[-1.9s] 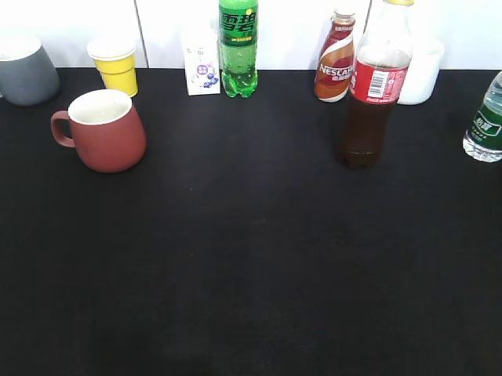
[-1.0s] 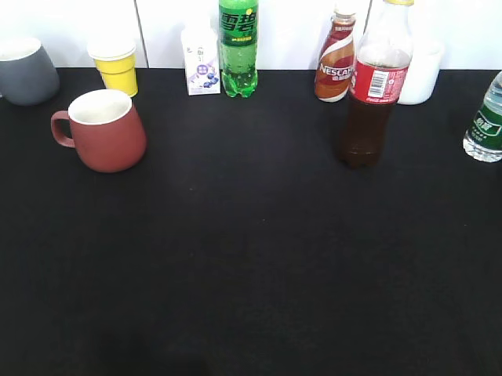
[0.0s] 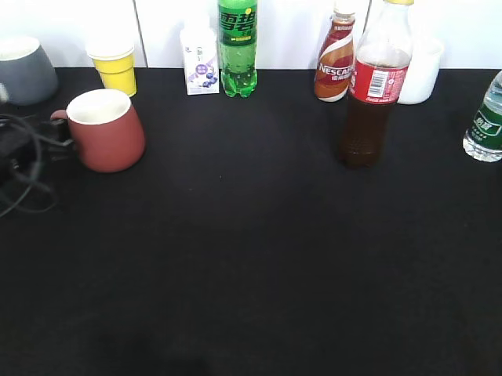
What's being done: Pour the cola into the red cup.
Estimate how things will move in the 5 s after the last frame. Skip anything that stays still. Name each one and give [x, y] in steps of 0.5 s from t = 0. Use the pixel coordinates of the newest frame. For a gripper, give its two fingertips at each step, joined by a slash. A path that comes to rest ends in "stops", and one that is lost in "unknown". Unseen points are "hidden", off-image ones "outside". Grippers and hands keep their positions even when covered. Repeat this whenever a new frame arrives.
red mug: [104, 131] [124, 126] [156, 126] [156, 126] [156, 126] [156, 126] [156, 126] [213, 128] [269, 129] [304, 129] [307, 134]
cola bottle with red label: [376, 85] [376, 85] [376, 85] [376, 85] [375, 84] [374, 83] [373, 81] [385, 50] [397, 19] [410, 3] [418, 4]
robot's left gripper: [42, 128]/[71, 127] [98, 111]/[102, 112] [134, 92]/[138, 95] [134, 93]/[138, 95] [134, 93]/[138, 95] [134, 92]/[138, 95] [134, 92]/[138, 95] [158, 112]/[161, 115] [267, 80]/[271, 83] [272, 92]/[276, 95] [278, 93]/[282, 96]
robot's right gripper: outside outside outside outside [390, 98]/[435, 87] [354, 79]/[393, 69] [335, 80]/[369, 69] [331, 79]/[356, 66] outside outside [362, 1]/outside

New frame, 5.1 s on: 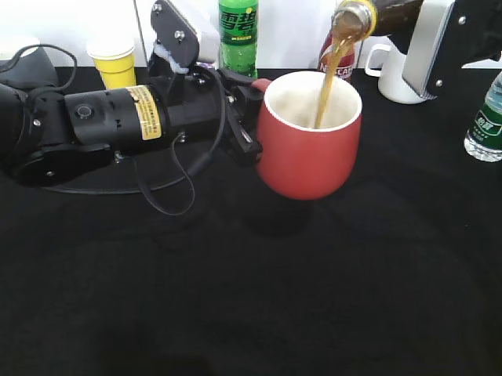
red mug: [307, 135] [308, 145] [308, 139] [308, 134] [250, 127] [177, 120] [122, 114] stops
cola bottle with red label: [420, 5] [419, 6] [412, 3] [405, 1] [397, 7] [388, 17] [387, 19] [398, 20] [379, 70] [376, 78] [376, 78]
robot's left gripper: [278, 93]/[282, 96] [283, 99]/[287, 103] [284, 100]/[287, 104] [283, 97]/[286, 101] [180, 75]/[184, 77] [88, 96]/[93, 97] [78, 112]/[97, 114] outside/[23, 54] [5, 51]/[32, 58] [3, 74]/[29, 79] [12, 181]/[38, 180]
robot's right gripper: [362, 1]/outside [364, 2]/outside outside outside outside outside outside outside [346, 72]/[378, 61] [351, 95]/[390, 83] [408, 81]/[454, 61]

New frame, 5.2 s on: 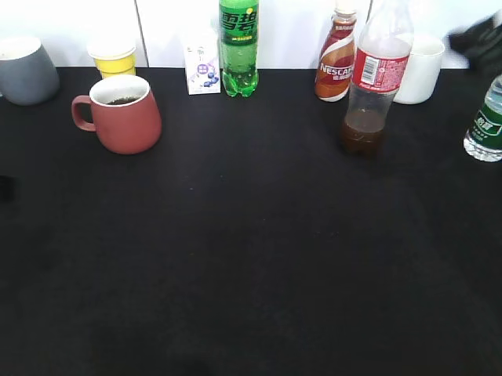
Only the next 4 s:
robot's left gripper: outside/[16, 190] outside outside stops
robot's right gripper: [447, 45]/[500, 22] [456, 99]/outside [452, 102]/outside [455, 101]/outside [479, 54]/outside outside outside [202, 4]/outside outside

